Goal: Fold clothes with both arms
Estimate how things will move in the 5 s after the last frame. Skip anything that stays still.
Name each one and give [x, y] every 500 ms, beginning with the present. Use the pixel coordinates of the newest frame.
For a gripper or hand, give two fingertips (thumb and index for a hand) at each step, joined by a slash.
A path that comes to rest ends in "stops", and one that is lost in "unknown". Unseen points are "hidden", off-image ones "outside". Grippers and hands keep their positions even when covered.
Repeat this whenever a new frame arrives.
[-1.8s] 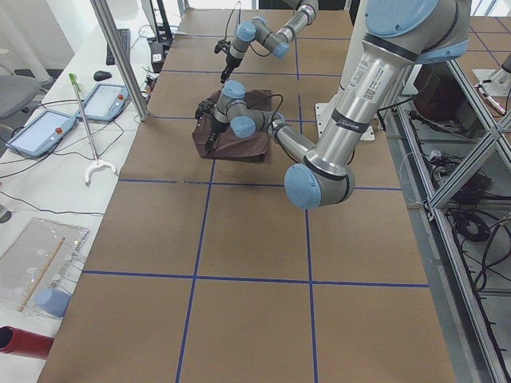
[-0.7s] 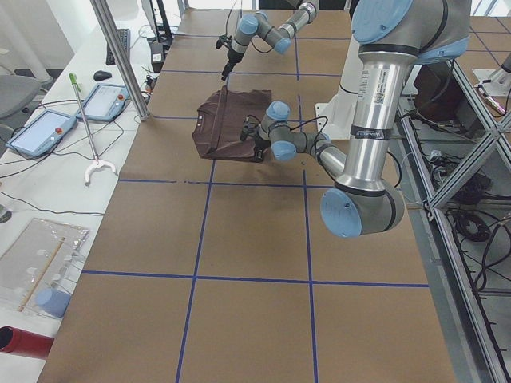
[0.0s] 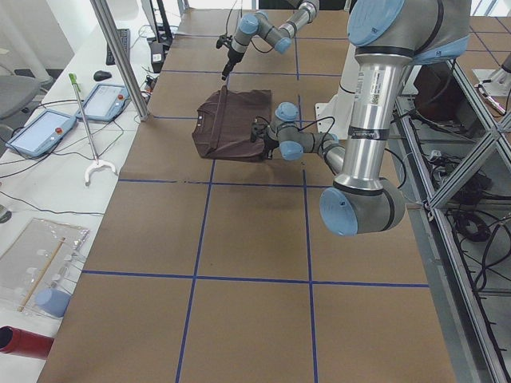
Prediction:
dark brown T-shirt: [233, 125] [231, 129] [228, 133] [215, 137] [206, 140] stops
robot's left gripper: [263, 160]/[264, 152] [263, 158]/[263, 158] [232, 171]/[232, 171] [181, 169]/[181, 169] [157, 170]/[158, 169] [154, 169]/[165, 158] [159, 166]/[171, 153] [161, 166]/[173, 153] [162, 166]/[174, 153] [163, 167]/[175, 154] [168, 165]/[179, 152]
robot's right gripper: [223, 80]/[229, 72] [223, 80]/[230, 72] [224, 80]/[230, 72] [224, 81]/[230, 72] [224, 83]/[231, 74] [222, 94]/[229, 87] [226, 109]/[232, 103] [232, 114]/[237, 108] [234, 115]/[238, 110] [235, 113]/[236, 112] [238, 111]/[239, 111]

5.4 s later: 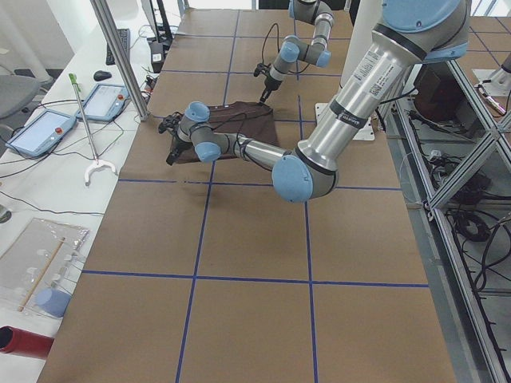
dark brown T-shirt: [226, 131] [247, 123] [250, 122] stops
robot's right gripper: [260, 105]/[260, 105] [280, 98]/[280, 98] [285, 99]/[286, 96] [290, 102]/[290, 91] [296, 105]/[292, 94] [297, 105]/[293, 98] [297, 107]/[293, 100] [296, 106]/[294, 102] [293, 103]/[293, 103] [291, 101]/[291, 101] [297, 101]/[297, 100]

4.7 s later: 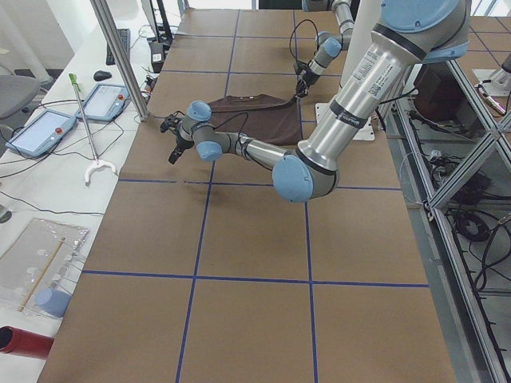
robot's left gripper: [172, 163]/[183, 150] [172, 163]/[183, 149] [172, 163]/[183, 149] [172, 163]/[183, 149] [173, 163]/[183, 150] [173, 163]/[184, 150] [173, 163]/[184, 150] [176, 159]/[187, 145] [201, 147]/[208, 131] [253, 143]/[255, 125] [285, 143]/[283, 130]
robot's right gripper: [293, 100]/[293, 100] [298, 101]/[298, 101] [299, 102]/[298, 97] [291, 102]/[288, 92] [287, 106]/[284, 94] [287, 104]/[284, 92] [279, 98]/[277, 85] [269, 92]/[267, 80] [266, 90]/[267, 82] [266, 83]/[269, 79] [265, 82]/[269, 78]

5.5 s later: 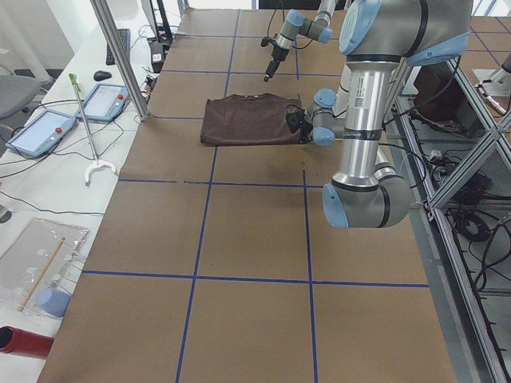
robot's left gripper: [298, 142]/[295, 131] [304, 142]/[300, 133] [304, 143]/[301, 134] [304, 142]/[301, 135] [303, 142]/[300, 135] [301, 137]/[301, 137] [301, 134]/[301, 134] stops
robot's right gripper: [265, 82]/[269, 78] [265, 82]/[269, 78] [264, 82]/[269, 78] [264, 82]/[269, 78] [264, 82]/[268, 78] [264, 82]/[269, 79] [267, 89]/[273, 85] [281, 97]/[287, 91] [286, 101]/[292, 95] stops

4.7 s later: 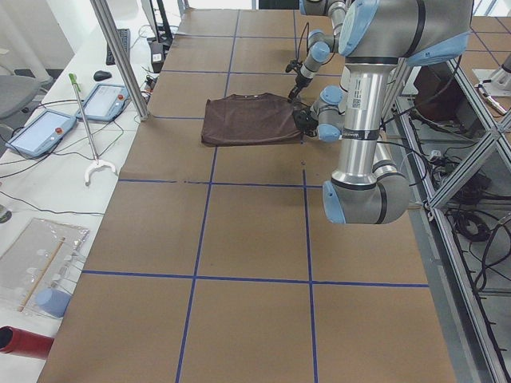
dark brown T-shirt: [252, 120] [252, 120] [253, 120] [253, 119] [256, 119] [262, 119] stops
robot's left gripper: [302, 133]/[302, 132] [302, 133]/[302, 132] [302, 132]/[302, 132] [302, 129]/[302, 129] [311, 107]/[311, 107] [310, 90]/[310, 90] [276, 102]/[276, 101] [257, 118]/[257, 118] [250, 126]/[250, 126] [248, 128]/[248, 127] [245, 130]/[245, 129]
robot's right gripper: [289, 102]/[294, 97] [289, 102]/[293, 98] [290, 100]/[290, 100] [289, 99]/[289, 98] [294, 76]/[295, 76] [296, 65]/[297, 65] [271, 78]/[271, 77] [251, 88]/[251, 88] [247, 94]/[247, 94] stops

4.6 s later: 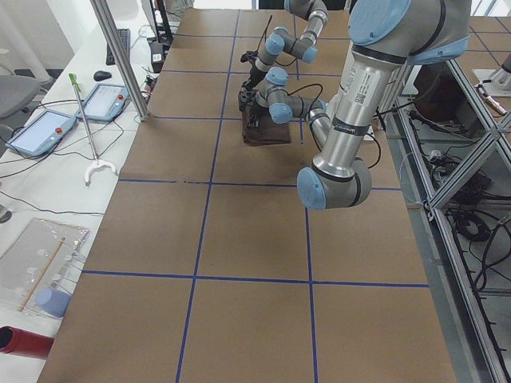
small orange ball: hidden hidden hidden hidden hidden [489, 48] [467, 53] [439, 85] [411, 117] [396, 143] [399, 160]
human hand on the left: outside outside outside outside outside [20, 28]/[18, 33] [24, 33]/[22, 38] [36, 37]/[33, 43] [48, 42]/[45, 48] [53, 48]/[49, 55] [47, 57]/[43, 64]
human hand on the right: outside outside [121, 16]/[125, 19] [106, 14]/[109, 17] [87, 11]/[90, 15] [72, 9]/[75, 13] [70, 9]/[73, 13] [73, 16]/[76, 20] [76, 22]/[78, 27] [77, 26]/[80, 31] outside
robot's left gripper: [248, 128]/[248, 127] [244, 130]/[244, 130] [240, 133]/[241, 124] [237, 135]/[240, 120] [238, 135]/[240, 120] [239, 136]/[242, 121] [239, 137]/[242, 121] [240, 138]/[242, 123] [239, 143]/[240, 128] [238, 150]/[240, 136] [227, 159]/[231, 146]
robot's right gripper: [245, 94]/[246, 93] [244, 93]/[245, 92] [245, 94]/[251, 89] [259, 105]/[263, 95] [259, 110]/[261, 98] [248, 110]/[251, 98] [224, 104]/[230, 93] [211, 96]/[218, 86] stops

